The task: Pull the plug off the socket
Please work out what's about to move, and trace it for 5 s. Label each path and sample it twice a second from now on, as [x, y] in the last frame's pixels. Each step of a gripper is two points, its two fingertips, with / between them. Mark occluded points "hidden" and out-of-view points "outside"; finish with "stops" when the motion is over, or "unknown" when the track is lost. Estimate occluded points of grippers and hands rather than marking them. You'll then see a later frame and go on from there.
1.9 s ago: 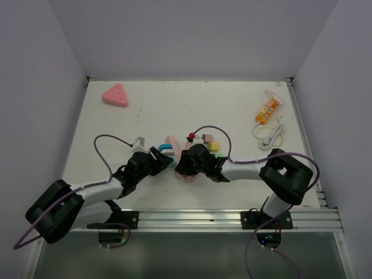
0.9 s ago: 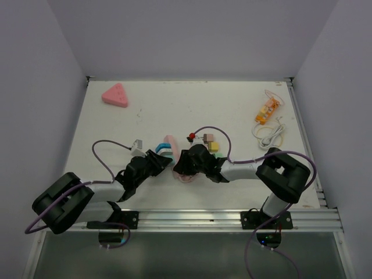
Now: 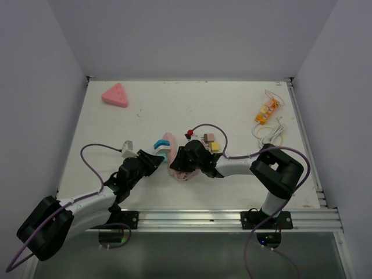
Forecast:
pink power strip: [173, 153] [180, 147] [178, 146] [177, 146] [176, 146] [174, 148] [173, 148] [172, 148] [171, 148] [170, 147] [174, 145]
teal plug: [163, 158] [152, 156] [140, 147] [137, 145] [137, 144] [137, 144] hidden hidden hidden hidden hidden
white plug adapter: [163, 149] [170, 141] [169, 142] [167, 142] [166, 142] [164, 144] [163, 144] [162, 144] [161, 144] [160, 143] [150, 136]
blue plug adapter: [162, 144] [170, 135] [168, 136] [167, 137] [166, 137] [163, 138] [162, 138] [162, 138] [161, 138] [160, 137] [165, 135]
robot's left gripper: [160, 160]/[163, 157] [150, 157]/[153, 154] [137, 148]/[140, 144] [132, 146]/[140, 137] [125, 151]/[138, 141] [150, 159]/[162, 151] [155, 150]/[167, 140] [157, 147]/[166, 139] [157, 147]/[165, 139] [154, 146]/[163, 138] [147, 138]/[155, 130]
robot's right gripper: [172, 166]/[177, 167] [177, 159]/[182, 159] [176, 159]/[180, 159] [176, 159]/[180, 159] [175, 159]/[179, 159] [174, 160]/[178, 160] [173, 160]/[177, 160] [173, 160]/[176, 160] [172, 160]/[176, 160] [172, 159]/[176, 160] [174, 157]/[178, 158]

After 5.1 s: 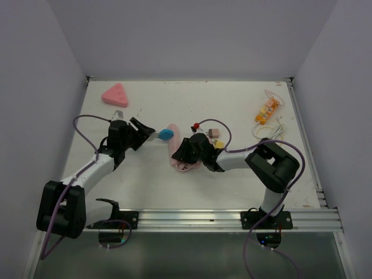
white plug adapter: [149, 135] hidden hidden [126, 156] stops
robot's left gripper: [145, 139]/[153, 130] [126, 153]/[137, 145] [116, 157]/[126, 148] [115, 153]/[125, 144] [113, 152]/[127, 140] [132, 143]/[145, 134] [153, 135]/[166, 126] [157, 135]/[168, 128] [158, 134]/[167, 128] [155, 134]/[164, 128] [155, 137]/[164, 131]

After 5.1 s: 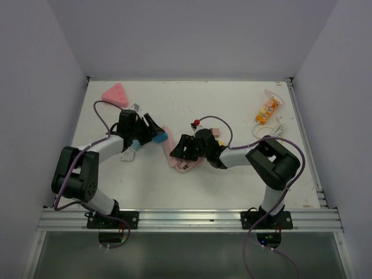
pink power strip: [170, 147] [174, 151] [174, 152] [175, 152] [176, 150] [176, 150] [176, 150] [177, 151] [182, 157] stops
blue plug adapter: [160, 137] [164, 142] [164, 143] [158, 141] [144, 135] hidden hidden [121, 145] stops
robot's left gripper: [154, 138]/[164, 132] [158, 141]/[167, 136] [159, 143]/[168, 138] [155, 141]/[164, 135] [129, 137]/[140, 130] [106, 144]/[117, 135] [106, 146]/[116, 137] [104, 145]/[117, 132] [102, 131]/[118, 118] [99, 127]/[119, 118] [100, 137]/[121, 130]
robot's right gripper: [171, 155]/[180, 156] [169, 154]/[177, 155] [170, 152]/[173, 152] [172, 150]/[176, 151] [174, 149]/[177, 150] [174, 149]/[177, 150] [173, 149]/[177, 150] [174, 151]/[177, 151] [178, 158]/[184, 157] [183, 165]/[200, 161] [192, 171]/[210, 168]

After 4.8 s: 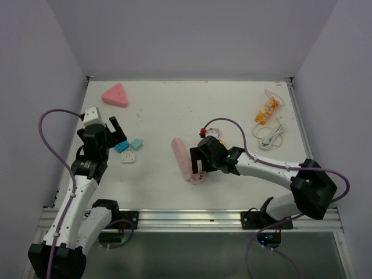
pink power strip: [183, 159] [177, 158] [172, 157] [170, 156] [180, 155] [171, 133] [153, 118] [149, 116] stops
robot's right gripper: [192, 168]/[211, 165] [185, 170]/[202, 167] [181, 166]/[197, 162] [174, 160]/[193, 156] [176, 168]/[191, 164] [175, 149]/[182, 147] [148, 122]/[162, 114] [168, 98]/[186, 90] [252, 114]/[271, 120] [260, 109]/[275, 119] [259, 112]/[268, 118]

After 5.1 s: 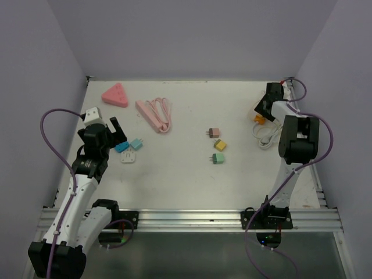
orange power strip: [265, 110] [237, 127] [202, 146] [180, 156] [196, 152] stops
brownish pink plug: [214, 133] [214, 133] [189, 138] [155, 146] [155, 146] hidden [155, 146] stops
yellow and olive plug: [220, 145] [220, 145] [191, 161] [167, 172] stops
green plug: [218, 158] [218, 158] [209, 171] [200, 183] stops
robot's left gripper: [100, 137]/[121, 130] [100, 137]/[121, 129] [100, 137]/[120, 129] [101, 136]/[121, 129] [119, 139]/[138, 135] [152, 151]/[169, 148] [180, 153]/[198, 153] [188, 153]/[205, 154] [190, 155]/[202, 155] [190, 155]/[201, 155] [190, 157]/[198, 157]
robot's right gripper: [259, 112]/[268, 117] [235, 128]/[244, 131] [199, 152]/[209, 149] [178, 163]/[187, 158] [194, 161]/[207, 156] [196, 153]/[209, 149] [217, 157]/[220, 157] [207, 159]/[209, 159] [204, 160]/[206, 160] [201, 160]/[203, 160] [199, 160]/[201, 160]

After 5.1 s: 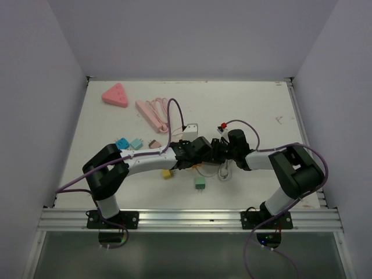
orange power strip: [194, 151] [192, 149] [192, 149] [192, 149] [192, 149] [192, 149] [192, 149] [192, 147] [194, 143] stops
robot's left gripper: [190, 157]/[197, 156] [194, 151]/[200, 150] [188, 155]/[195, 155] [167, 155]/[182, 155] [176, 137]/[195, 135] [182, 141]/[196, 140] [186, 146]/[194, 145] [186, 143]/[193, 142] [188, 140]/[195, 140] [188, 143]/[194, 143] [189, 143]/[195, 143]
robot's right gripper: [199, 159]/[201, 160] [200, 158]/[201, 159] [200, 158]/[201, 158] [200, 158]/[202, 158] [200, 158]/[201, 158] [200, 158]/[201, 158] [199, 158]/[201, 158] [200, 155]/[202, 156] [201, 154]/[203, 155] [200, 156]/[206, 158] [195, 149]/[200, 150]

